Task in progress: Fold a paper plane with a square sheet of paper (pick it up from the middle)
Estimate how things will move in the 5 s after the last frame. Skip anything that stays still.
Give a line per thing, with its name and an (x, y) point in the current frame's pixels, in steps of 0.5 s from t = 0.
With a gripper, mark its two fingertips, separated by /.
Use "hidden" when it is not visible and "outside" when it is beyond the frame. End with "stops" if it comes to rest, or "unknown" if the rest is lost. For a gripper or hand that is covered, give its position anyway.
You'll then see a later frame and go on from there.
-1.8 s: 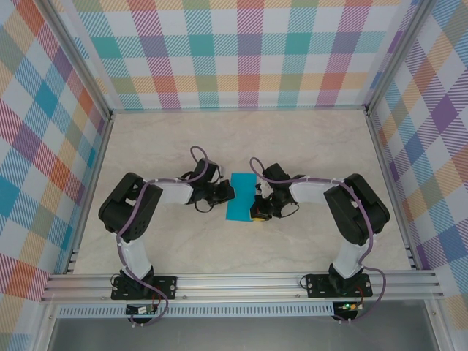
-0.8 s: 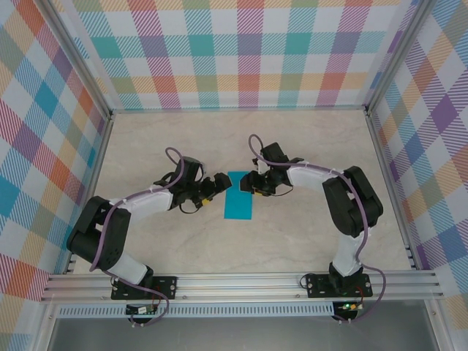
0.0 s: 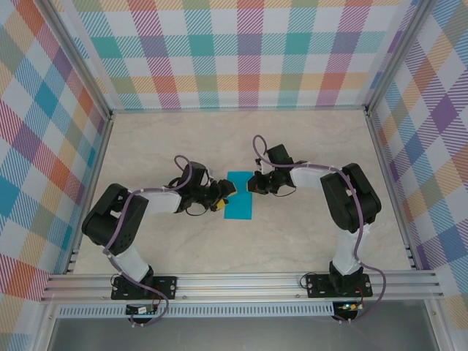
teal folded paper sheet: (239, 195) (239, 195) (239, 195) (239, 194) (239, 193) (223, 176) (206, 171) (211, 182) (215, 187) (212, 189) (209, 190)
robot's left gripper: (228, 201)/(237, 192) (230, 203)/(237, 195) (230, 204)/(237, 196) (234, 200)/(239, 195) (239, 194)/(239, 194) (227, 170)/(227, 170) (209, 170)/(209, 170) (224, 190)/(224, 190) (234, 198)/(238, 200) (239, 204)/(252, 206) (237, 198)/(247, 197)
robot's right gripper: (247, 189)/(248, 190) (243, 190)/(249, 192) (246, 192)/(246, 192) (250, 191)/(250, 191) (250, 186)/(256, 188) (268, 163)/(289, 170) (280, 166)/(304, 174) (288, 170)/(312, 180) (290, 171)/(313, 182) (279, 176)/(298, 188) (254, 175)/(265, 181)

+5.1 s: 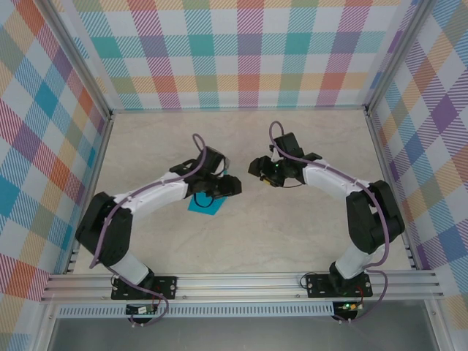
teal folded paper sheet: (208, 191) (208, 191) (209, 191) (209, 191) (219, 192) (233, 195) (235, 195) (238, 195) stops
robot's left gripper: (230, 192)/(239, 190) (191, 189)/(202, 183) (176, 198)/(193, 186) (175, 200)/(193, 188) (183, 205)/(202, 191) (200, 209)/(218, 197) (211, 211)/(225, 204) (214, 216)/(228, 210) (223, 211)/(234, 205) (234, 197)/(241, 194) (223, 208)/(234, 203)
robot's right gripper: (250, 172)/(260, 178) (221, 166)/(237, 169) (213, 183)/(227, 185) (220, 187)/(227, 188) (241, 193)/(242, 194) (255, 200)/(257, 201) (260, 203)/(262, 204) stops

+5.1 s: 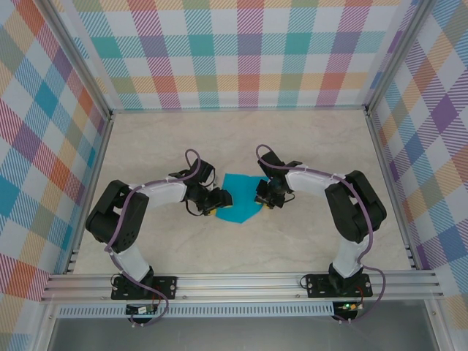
teal folded paper sheet: (241, 195) (240, 194) (231, 188) (229, 191) (230, 193) (230, 192) (230, 192) (231, 193) (232, 196) (232, 197) (229, 194)
robot's left gripper: (220, 211)/(231, 206) (222, 209)/(222, 209) (218, 186)/(218, 186) (230, 200)/(237, 201) (227, 190)/(246, 186) (224, 189)/(238, 182) (226, 188)/(239, 181) (227, 188)/(236, 183) (229, 195)/(235, 192) (228, 198)/(234, 195) (226, 198)/(231, 195)
robot's right gripper: (258, 202)/(262, 204) (256, 201)/(264, 205) (261, 180)/(280, 191) (268, 182)/(287, 193) (262, 179)/(281, 190) (237, 185)/(251, 191) (235, 202)/(245, 206) (244, 204)/(244, 204) (246, 209)/(248, 210) (245, 208)/(247, 209) (241, 203)/(241, 204)

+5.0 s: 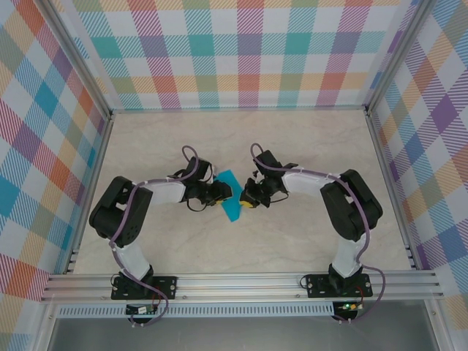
robot's left gripper: (226, 198)/(232, 195) (223, 194)/(226, 193) (223, 194)/(225, 193) (221, 191)/(223, 190) (220, 191)/(222, 191) (220, 191)/(222, 191) (221, 192)/(223, 191) (221, 192)/(223, 191) (218, 191)/(222, 189) (211, 188)/(215, 185) (217, 194)/(218, 194)
robot's right gripper: (241, 203)/(241, 204) (235, 202)/(236, 203) (231, 201)/(231, 201) (229, 200)/(229, 200) (227, 200)/(228, 201) (227, 202)/(228, 202) (227, 202)/(228, 202) (227, 202)/(228, 202) (224, 200)/(228, 202) (221, 197)/(228, 202) (227, 201)/(228, 202)

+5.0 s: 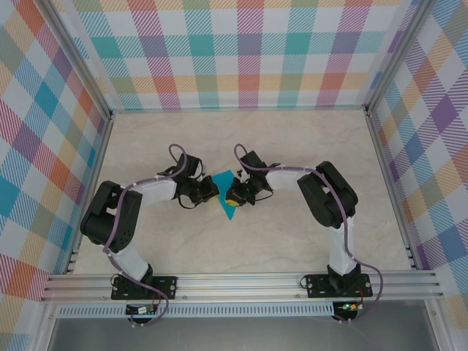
robot's right gripper: (227, 201)/(228, 202) (228, 202)/(228, 202) (231, 198)/(231, 198) (234, 195)/(234, 195) (248, 183)/(248, 183) (231, 203)/(231, 203) (228, 212)/(228, 212) (229, 216)/(229, 216) (230, 218)/(230, 218) (230, 205)/(230, 205) (233, 200)/(233, 200)

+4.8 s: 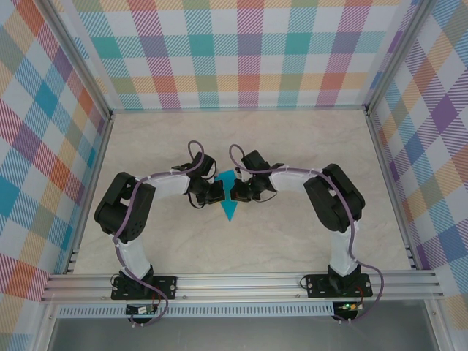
teal folded paper sheet: (229, 192) (233, 194) (235, 195) (237, 195) (238, 195) (238, 195) (241, 194) stops
robot's left gripper: (223, 200)/(223, 200) (218, 197)/(224, 195) (234, 213)/(234, 213) (235, 219)/(235, 219) (234, 219)/(234, 219) (234, 219)/(234, 219) (234, 218)/(234, 218) (234, 217)/(234, 217) (231, 209)/(231, 209) (237, 204)/(237, 204) (235, 209)/(235, 209)
robot's right gripper: (231, 199)/(231, 199) (238, 204)/(238, 204) (239, 205)/(239, 205) (239, 205)/(239, 205) (238, 205)/(238, 205) (236, 210)/(236, 210) (247, 202)/(247, 202) (250, 195)/(250, 195) (244, 203)/(244, 203) stops

